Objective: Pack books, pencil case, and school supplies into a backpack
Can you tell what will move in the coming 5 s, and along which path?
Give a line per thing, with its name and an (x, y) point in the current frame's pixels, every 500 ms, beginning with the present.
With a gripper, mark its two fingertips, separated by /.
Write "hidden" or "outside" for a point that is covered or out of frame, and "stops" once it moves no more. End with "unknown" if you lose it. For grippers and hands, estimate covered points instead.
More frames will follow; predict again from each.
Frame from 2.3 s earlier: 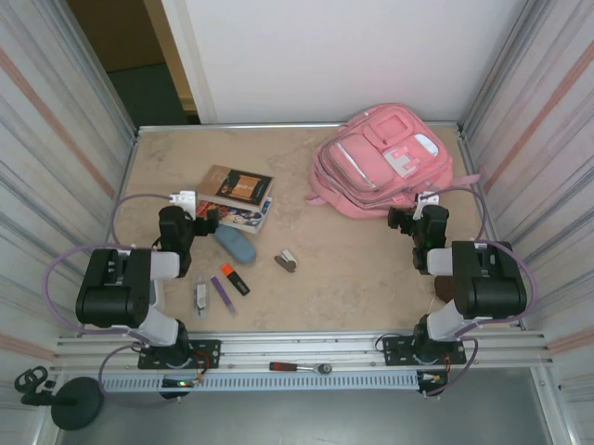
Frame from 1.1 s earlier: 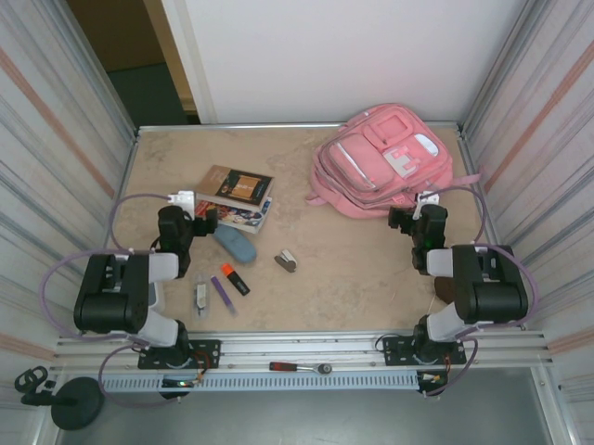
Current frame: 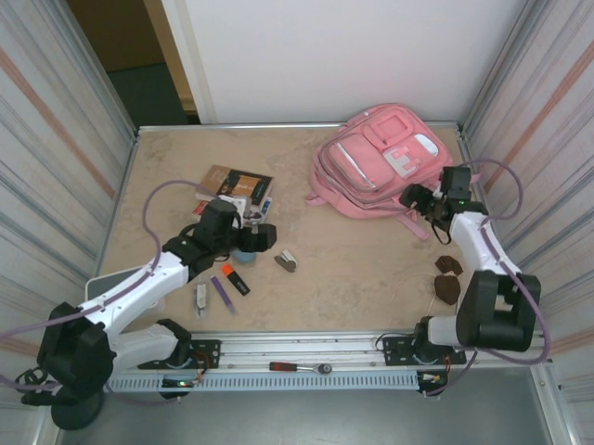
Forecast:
pink backpack: (381, 161) (381, 161) (381, 161) (381, 161) (378, 163) (361, 167) (345, 169) stops
robot's left gripper: (242, 228)/(271, 229) (258, 226)/(287, 229) (280, 221)/(304, 223) (291, 222)/(314, 224) (295, 223)/(319, 226) (310, 233)/(333, 240) (335, 237)/(346, 243) (344, 224)/(351, 228) (348, 213)/(353, 216) (353, 211)/(353, 212) (341, 217)/(341, 218)
robot's right gripper: (406, 196)/(432, 212) (421, 191)/(431, 205) (408, 199)/(409, 202) (414, 196)/(422, 210) (421, 194)/(422, 198) (386, 206)/(387, 206) (368, 202)/(368, 203) (364, 200)/(364, 200) (364, 200)/(364, 200) (364, 200)/(365, 200) (370, 205)/(370, 206)

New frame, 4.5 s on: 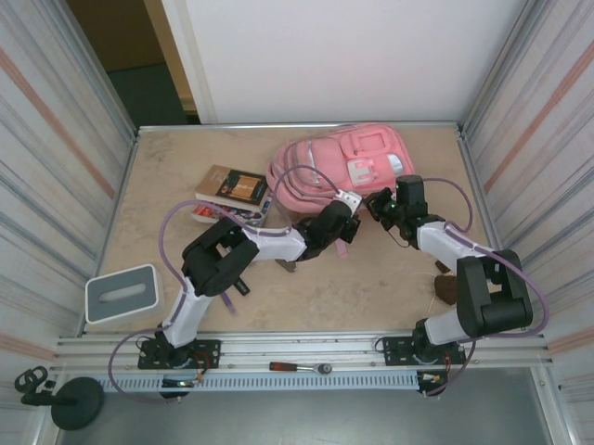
pink backpack: (341, 169) (342, 171) (344, 173) (344, 174) (345, 175) (347, 176) (356, 180) (354, 183) (354, 184) (355, 184) (359, 185)
robot's left gripper: (353, 211)/(353, 212) (340, 217)/(341, 218) (323, 222)/(324, 222) (331, 228)/(331, 228) (337, 236)/(338, 237) (335, 237)/(336, 238) (321, 231)/(322, 232) (317, 232)/(318, 233) (317, 234)/(318, 235) (307, 229)/(308, 229) (303, 224)/(304, 225)
robot's right gripper: (364, 200)/(365, 200) (370, 205)/(371, 206) (376, 210)/(376, 211) (380, 201)/(386, 206) (355, 214)/(369, 229) (360, 219)/(361, 220) (378, 215)/(384, 220) (340, 216)/(359, 212) (327, 229)/(342, 222) (340, 227)/(341, 227) (345, 229)/(354, 227)

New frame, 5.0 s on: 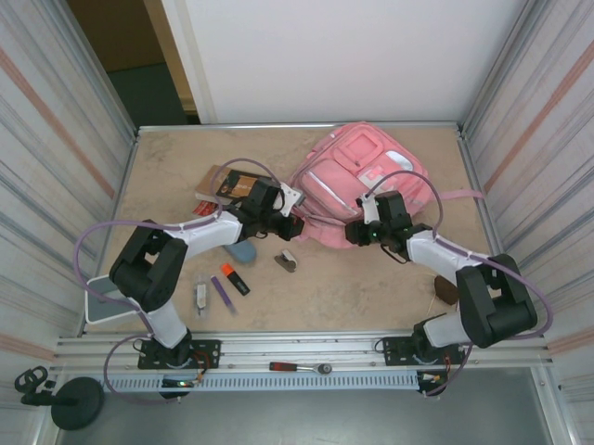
pink backpack: (359, 184) (362, 188) (365, 192) (369, 195) (369, 197) (370, 199) (370, 201) (371, 202) (373, 202) (375, 199) (372, 196)
robot's left gripper: (303, 224)/(304, 225) (308, 230)/(309, 230) (303, 227)/(304, 227) (301, 225)/(302, 226) (305, 226)/(305, 226) (297, 219)/(298, 220) (296, 204)/(296, 204) (303, 186)/(304, 186) (313, 175)/(314, 175) (286, 183)/(297, 184) (253, 199)/(272, 199)
robot's right gripper: (346, 229)/(354, 227) (317, 221)/(329, 215) (340, 223)/(340, 223) (347, 221)/(356, 220) (315, 221)/(322, 217) (336, 220)/(336, 220) (344, 216)/(344, 216) (353, 207)/(353, 207) (354, 199)/(354, 199) (354, 194)/(354, 194) (323, 181)/(323, 181)

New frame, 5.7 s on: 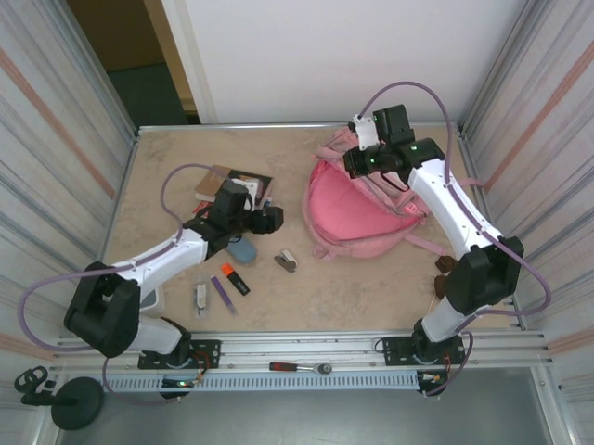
brown and black book: (235, 187) (235, 187) (235, 187) (237, 186) (248, 183) (251, 186) (263, 185) (271, 188) (278, 188) (283, 189) (283, 175)
robot's left gripper: (254, 210)/(278, 212) (199, 203)/(225, 195) (185, 179)/(210, 168) (204, 183)/(222, 176) (217, 181)/(230, 175) (228, 193)/(241, 188) (223, 195)/(240, 190) (223, 168)/(243, 169) (260, 164)/(272, 172) (278, 172)/(282, 177) (275, 162)/(276, 163)
robot's right gripper: (345, 161)/(345, 161) (330, 208)/(344, 202) (268, 194)/(289, 197) (253, 186)/(271, 194) (264, 182)/(282, 191) (279, 186)/(284, 189) (290, 173)/(290, 173) (295, 165)/(295, 165) (299, 164)/(299, 164) (301, 164)/(301, 164) (321, 160)/(336, 158)

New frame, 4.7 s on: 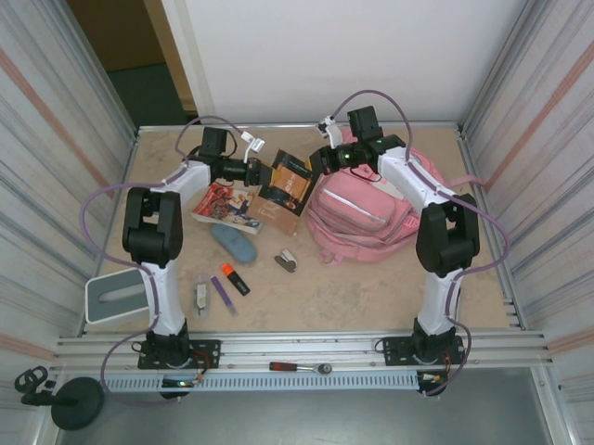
brown and black book: (285, 191) (281, 165) (303, 170) (303, 170) (300, 170) (301, 171) (306, 166) (315, 151) (319, 144) (297, 155) (260, 176)
robot's left gripper: (280, 173)/(281, 174) (269, 148)/(271, 149) (290, 152)/(291, 153) (292, 154)/(293, 155) (284, 151)/(285, 151) (286, 151)/(286, 151) (278, 146)/(279, 147) (273, 165)/(281, 162) (286, 162)/(289, 159) (282, 163)/(283, 162) (232, 189)/(234, 187)
robot's right gripper: (306, 163)/(306, 163) (327, 172)/(345, 170) (322, 173)/(335, 170) (315, 173)/(316, 171) (323, 164)/(333, 165) (310, 172)/(313, 165) (306, 164)/(306, 163) (332, 146)/(333, 147) (327, 141)/(328, 142) (329, 155)/(334, 160) (337, 205)/(364, 198)

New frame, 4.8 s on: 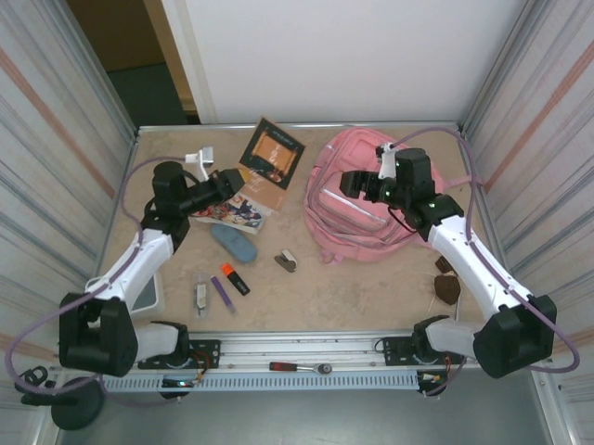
brown and black book: (266, 165) (250, 193) (270, 201) (300, 210) (330, 204) (350, 190) (357, 188) (354, 191) (352, 194) (350, 196) hidden
robot's left gripper: (247, 175)/(249, 174) (231, 201)/(233, 199) (235, 208)/(237, 206) (270, 221)/(272, 220) (312, 198)/(313, 195) (341, 178)/(343, 176) (331, 185)/(333, 183) (338, 167)/(340, 165) (337, 175)/(346, 170) (280, 181)/(297, 176) (302, 203)/(313, 203)
robot's right gripper: (342, 178)/(366, 179) (335, 215)/(356, 205) (337, 214)/(344, 210) (362, 167)/(362, 166) (362, 159)/(363, 159) (353, 159)/(354, 159) (352, 162)/(353, 162) (353, 155)/(353, 155) (349, 159)/(349, 159) (354, 169)/(369, 171) (386, 186)/(401, 195)

